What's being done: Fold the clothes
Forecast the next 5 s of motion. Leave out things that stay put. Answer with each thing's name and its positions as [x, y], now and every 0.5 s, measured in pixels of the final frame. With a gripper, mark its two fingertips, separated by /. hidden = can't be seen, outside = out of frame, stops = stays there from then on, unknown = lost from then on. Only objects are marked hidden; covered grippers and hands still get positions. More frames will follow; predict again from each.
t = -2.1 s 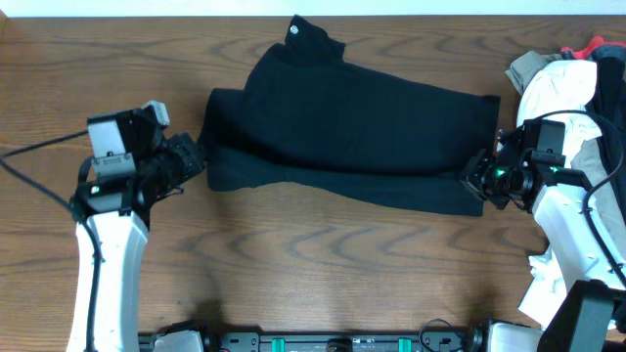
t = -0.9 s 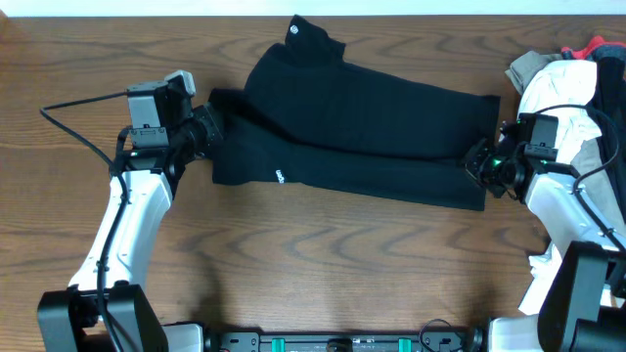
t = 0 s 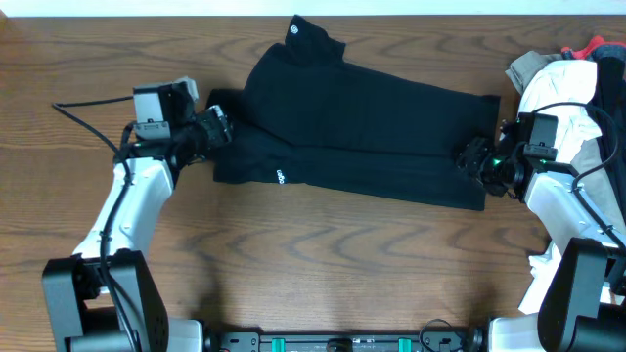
black T-shirt: [351, 130] [351, 130] [351, 130] [351, 130] [351, 130] [346, 132] [345, 132] [342, 140] [339, 149] [335, 166] [334, 172]
robot's left gripper: [206, 134]/[232, 121] [210, 163]/[236, 151] [200, 186]/[231, 174] [207, 185]/[236, 173] [220, 173]/[222, 172] [214, 178]/[215, 177] [214, 180]/[215, 179] [214, 181]/[215, 180] [204, 202]/[205, 201] [186, 230]/[200, 219] [179, 236]/[199, 222]
robot's right gripper: [452, 155]/[470, 171] [438, 177]/[457, 191] [440, 199]/[466, 219] [442, 201]/[468, 221] [444, 205]/[468, 225] [458, 205]/[481, 226] [455, 195]/[479, 220] [457, 201]/[470, 218] [472, 231]/[472, 231] [483, 229]/[501, 243] [493, 181]/[523, 201]

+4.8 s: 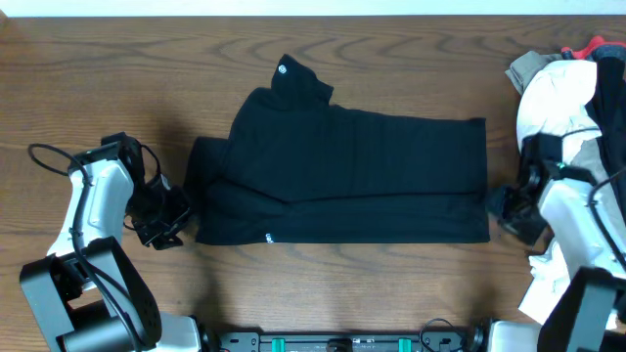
robot's left gripper: [184, 242]/[203, 228] [166, 151]/[189, 142] [246, 67]/[271, 71] [271, 61]/[296, 68] [276, 66]/[293, 71] [282, 74]/[283, 74] [271, 74]/[272, 74] [271, 95]/[272, 95] [271, 97]/[272, 98] [267, 95]/[268, 96] [259, 89]/[260, 89]
robot's right gripper: [487, 213]/[515, 233] [490, 146]/[518, 162] [473, 118]/[500, 133] [457, 135]/[483, 148] [458, 143]/[481, 154] [461, 138]/[485, 149] [474, 111]/[496, 123] [467, 120]/[484, 130] [467, 130]/[468, 130] [477, 135]/[477, 135] [483, 126]/[483, 126]

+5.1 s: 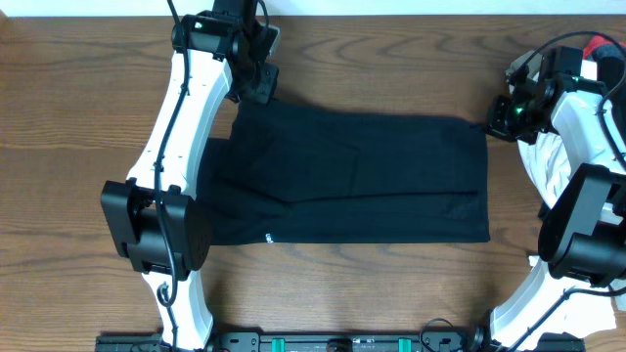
black T-shirt: [334, 176] [335, 184] [335, 192] stops
robot's left gripper: [258, 93]/[259, 94] [239, 121]/[240, 122] [226, 141]/[227, 142] [230, 150]/[232, 151] [213, 145]/[240, 154] [173, 140]/[207, 144] [91, 150]/[137, 135] [129, 170]/[173, 153] [139, 171]/[181, 154] stops
robot's right gripper: [483, 129]/[483, 129] [490, 137]/[490, 137] [509, 151]/[509, 151] [509, 156]/[509, 156] [498, 158]/[522, 163] [484, 154]/[524, 167] [467, 176]/[505, 194] [461, 183]/[499, 202] [463, 185]/[499, 200] [460, 190]/[478, 197] [460, 199]/[460, 199]

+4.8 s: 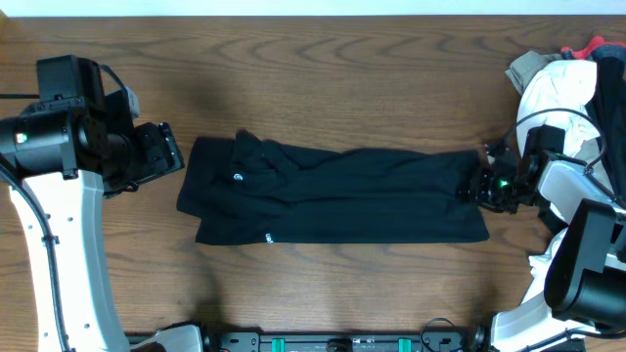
black T-shirt: [331, 194] [336, 197] [372, 194] [344, 193] [325, 194] [322, 194] stops
robot's left gripper: [139, 172]/[181, 156] [139, 172]/[181, 156] [139, 168]/[181, 152] [139, 165]/[180, 149] [138, 165]/[180, 149] [138, 162]/[180, 146] stops
robot's right gripper: [457, 195]/[466, 199] [474, 207]/[474, 207] [512, 175]/[512, 175] [420, 169]/[420, 169] [328, 183]/[339, 181] [382, 175]/[388, 175] [341, 225]/[341, 225] [372, 178]/[376, 178] [324, 143]/[327, 143] [361, 147]/[361, 147] [316, 152]/[316, 152]

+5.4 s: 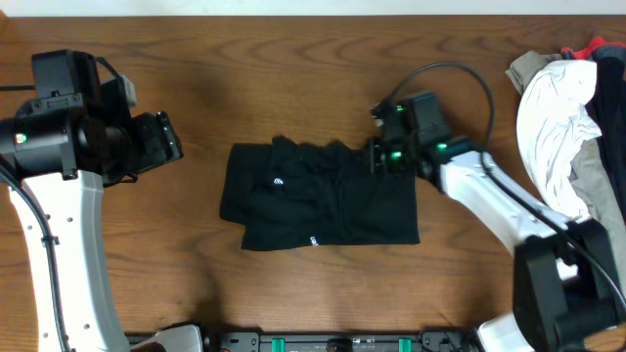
robot's right gripper: [354, 158]/[354, 158] [323, 155]/[323, 155] [344, 159]/[344, 159] [326, 164]/[326, 164] [339, 172]/[339, 172] [348, 216]/[362, 211] [345, 233]/[354, 228] [339, 240]/[352, 230] [348, 234]/[356, 228] [341, 230]/[342, 228] [324, 237]/[329, 233]

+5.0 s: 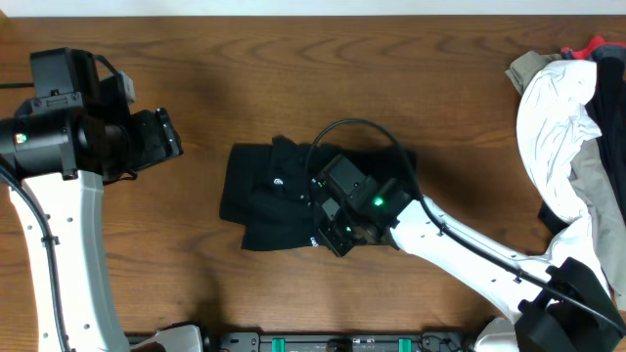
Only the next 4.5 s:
black T-shirt: [319, 195] [319, 195] [319, 195] [319, 195] [319, 195] [328, 199] [310, 200] [298, 192] [305, 196] [307, 197]
robot's left gripper: [136, 154]/[178, 138] [151, 148]/[194, 136] [162, 140]/[205, 132] [199, 179]/[235, 169] [228, 197]/[262, 189] [257, 187]/[277, 185] [252, 196]/[253, 195] [267, 162]/[268, 163] [304, 178]/[322, 181] [286, 163]/[317, 166]
robot's right gripper: [324, 237]/[329, 233] [360, 189]/[384, 184] [396, 173]/[424, 178] [402, 173]/[436, 179] [423, 155]/[461, 161] [424, 159]/[461, 165] [424, 159]/[461, 165] [425, 159]/[461, 164] [425, 160]/[460, 165] [412, 164]/[441, 165]

